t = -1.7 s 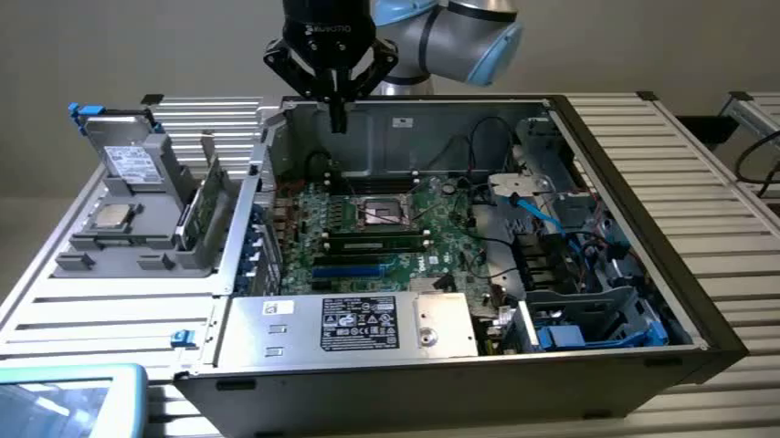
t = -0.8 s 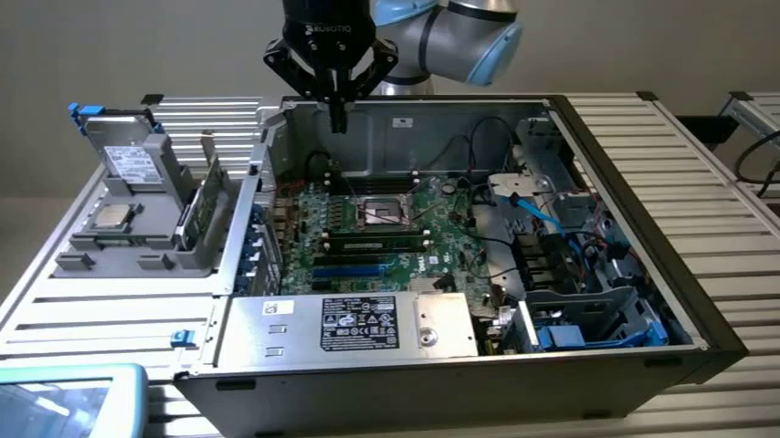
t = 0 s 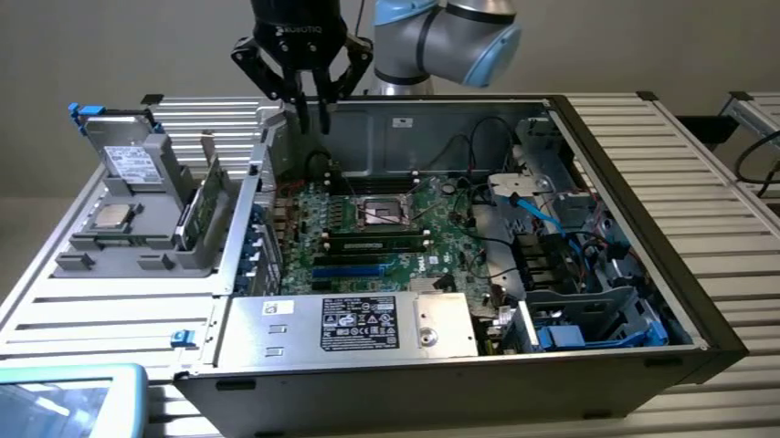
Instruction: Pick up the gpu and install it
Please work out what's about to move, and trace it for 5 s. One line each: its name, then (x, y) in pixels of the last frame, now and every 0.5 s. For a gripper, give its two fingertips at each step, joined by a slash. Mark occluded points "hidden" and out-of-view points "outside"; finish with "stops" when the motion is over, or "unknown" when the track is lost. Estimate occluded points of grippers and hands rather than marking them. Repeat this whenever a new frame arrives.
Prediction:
gripper: (323, 129)/(309, 129) (305, 129)/(285, 129) (285, 130)/(265, 130) (265, 130)/(244, 130) (244, 130)/(224, 130) (225, 130)/(205, 130) (206, 130)/(186, 130) (188, 130)/(168, 130) (174, 128)/(148, 128) (163, 125)/(137, 125) (163, 125)/(137, 125)

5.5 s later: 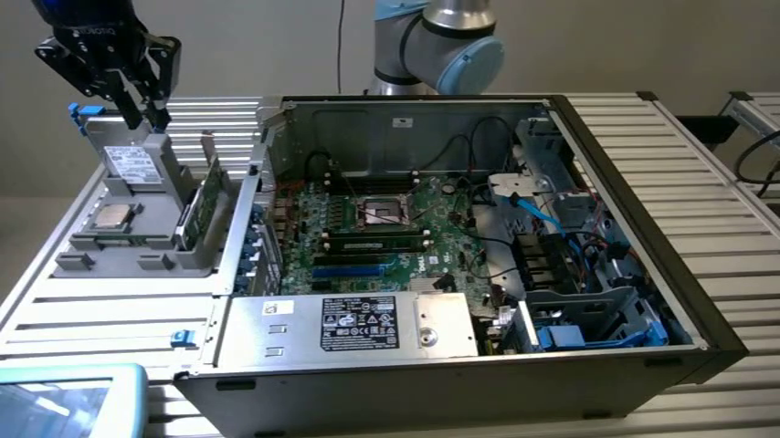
gripper: (163, 125)/(137, 125) (163, 125)/(137, 125) (166, 131)/(140, 131) (169, 138)/(143, 138) (172, 144)/(147, 144) (177, 150)/(153, 150) (183, 156)/(158, 155) (188, 161)/(164, 161) (191, 167)/(167, 167) (193, 172)/(170, 172) (195, 177)/(172, 177)

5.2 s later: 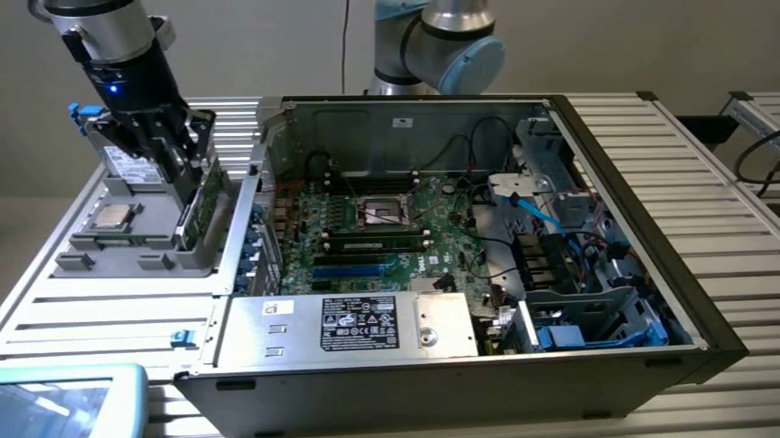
gripper: (196, 179)/(173, 179) (198, 184)/(175, 184) (200, 189)/(178, 189) (202, 194)/(180, 194) (204, 199)/(182, 199) (206, 204)/(184, 204) stops

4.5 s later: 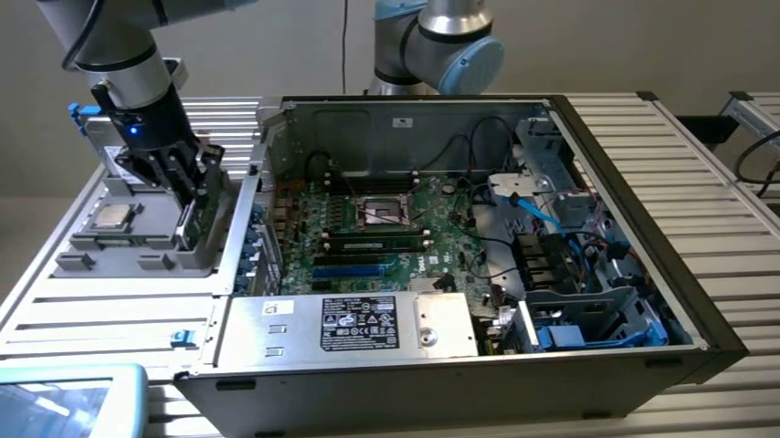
graphics card: (200, 204) (200, 204) (197, 201) (190, 186) (185, 176) (179, 165) (173, 150) (166, 136) (160, 122) (153, 106) (144, 88)
gripper: (202, 205)/(187, 205) (201, 205)/(188, 205) (198, 200)/(185, 200) (192, 188)/(179, 188) (186, 175)/(172, 175) (180, 162)/(166, 162) (174, 147)/(159, 147) (167, 132)/(152, 132) (160, 116)/(144, 116) (153, 98)/(136, 98) (145, 80)/(128, 79)

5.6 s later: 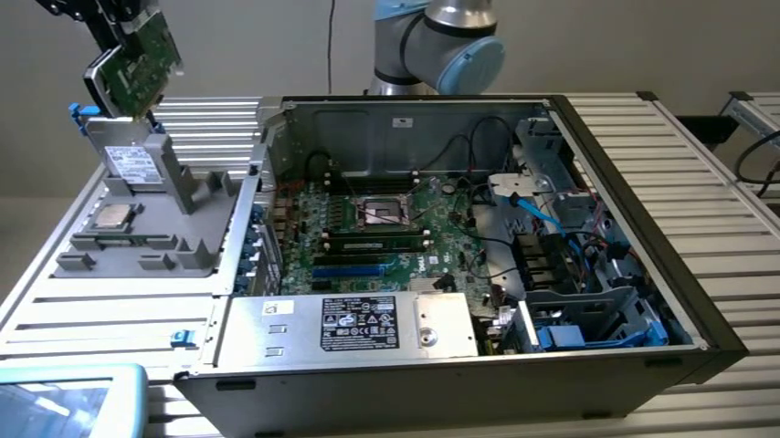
graphics card: (134, 66) (132, 63) (129, 57) (126, 55) (124, 55) (122, 54) (120, 53) (118, 53) stops
gripper: (134, 56)/(117, 56) (134, 55)/(116, 55) (130, 46)/(111, 46) (128, 43)/(109, 44) (127, 41)/(108, 43) (126, 40)/(106, 42) stops

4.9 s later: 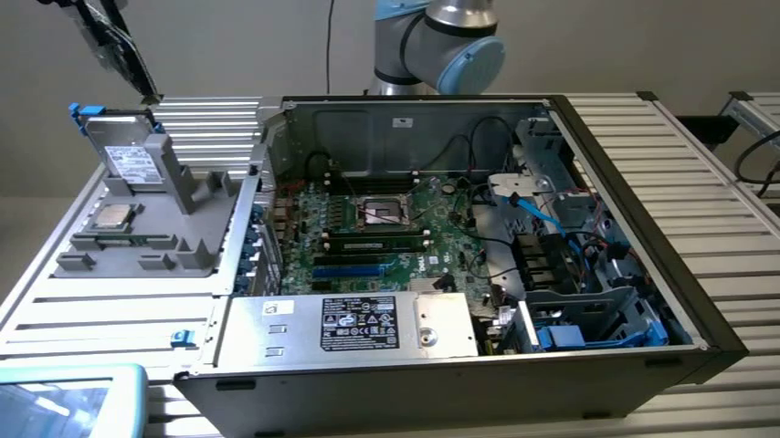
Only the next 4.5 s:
graphics card: (113, 51) (111, 50) (109, 50) (107, 50) (106, 50) (104, 50) (101, 50) stops

